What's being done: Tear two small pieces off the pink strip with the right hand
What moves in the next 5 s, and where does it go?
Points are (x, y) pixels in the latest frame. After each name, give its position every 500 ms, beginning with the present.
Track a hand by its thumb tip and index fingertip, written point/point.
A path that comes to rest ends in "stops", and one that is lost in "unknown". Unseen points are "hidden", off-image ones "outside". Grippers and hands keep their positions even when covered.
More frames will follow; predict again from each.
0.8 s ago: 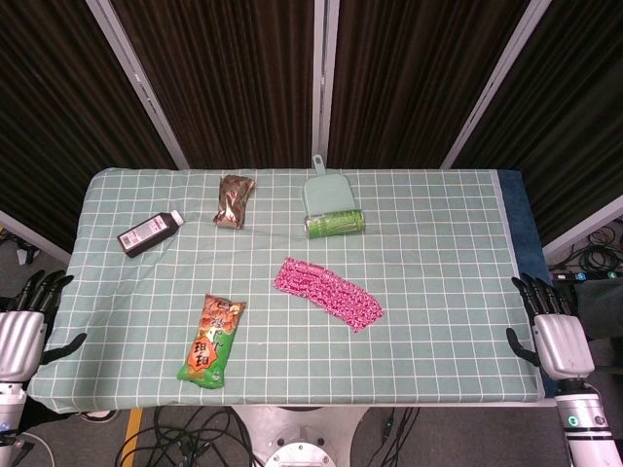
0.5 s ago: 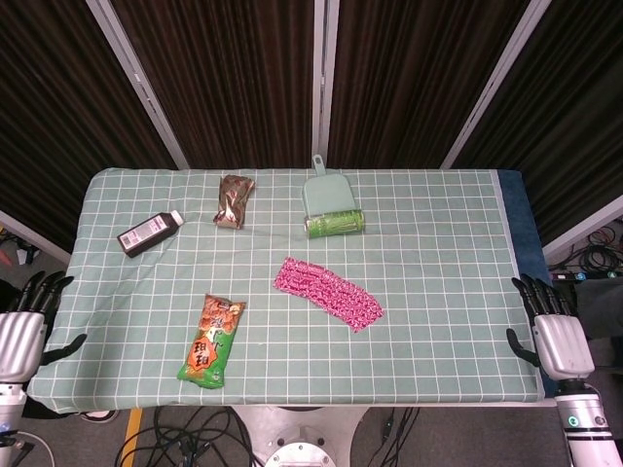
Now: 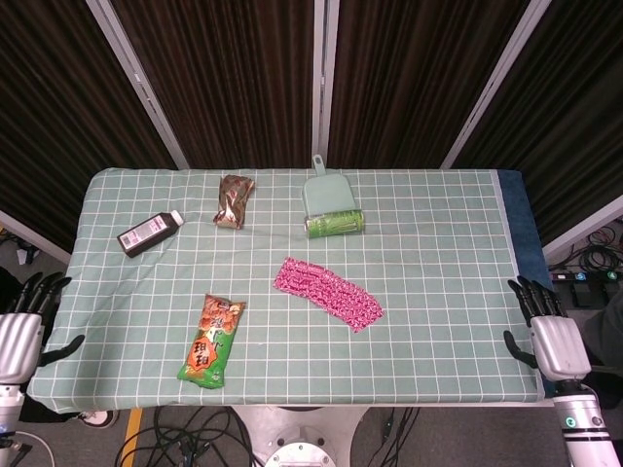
pink patterned card: (364, 313) (364, 313) (364, 313) (364, 313) (364, 313) (366, 313) (379, 310) (400, 308) (419, 309) stops
left robot hand: (84, 337)/(71, 278) (86, 338)/(73, 280) (81, 337)/(67, 279) (76, 337)/(61, 278) (70, 337)/(55, 278) (68, 337)/(52, 278) (70, 337)/(54, 278) (72, 337)/(57, 278) (75, 336)/(61, 278) (72, 336)/(56, 278) (67, 336)/(51, 278)
right robot hand: (505, 332)/(508, 281) (502, 345)/(490, 284) (453, 356)/(430, 303) (415, 361)/(387, 315) (394, 358)/(370, 315) (386, 357)/(361, 315) (397, 355)/(374, 312) (416, 353)/(395, 309) (433, 352)/(415, 309) (414, 344)/(392, 302) (401, 342)/(378, 303)

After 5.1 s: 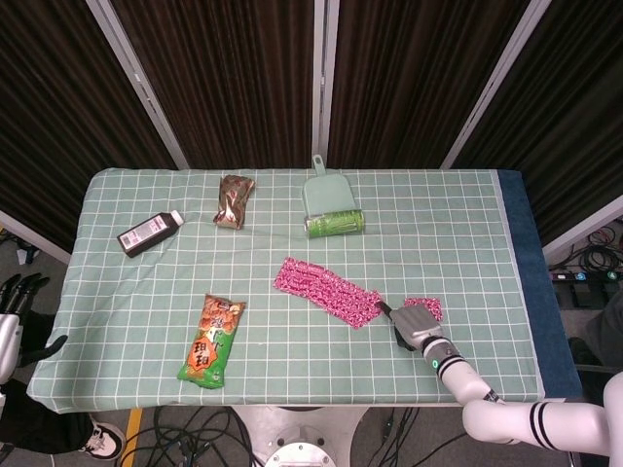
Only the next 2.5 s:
pink patterned card: (367, 308) (363, 320) (350, 341) (333, 347) (330, 346) (328, 345)
left robot hand: (66, 337)/(50, 278) (67, 335)/(50, 277) (59, 334)/(40, 275) (50, 333)/(27, 274) stops
right robot hand: (399, 342)/(377, 304) (398, 356)/(373, 315) (389, 373)/(360, 333) (375, 372)/(344, 333) (382, 351)/(354, 307) (386, 338)/(359, 292)

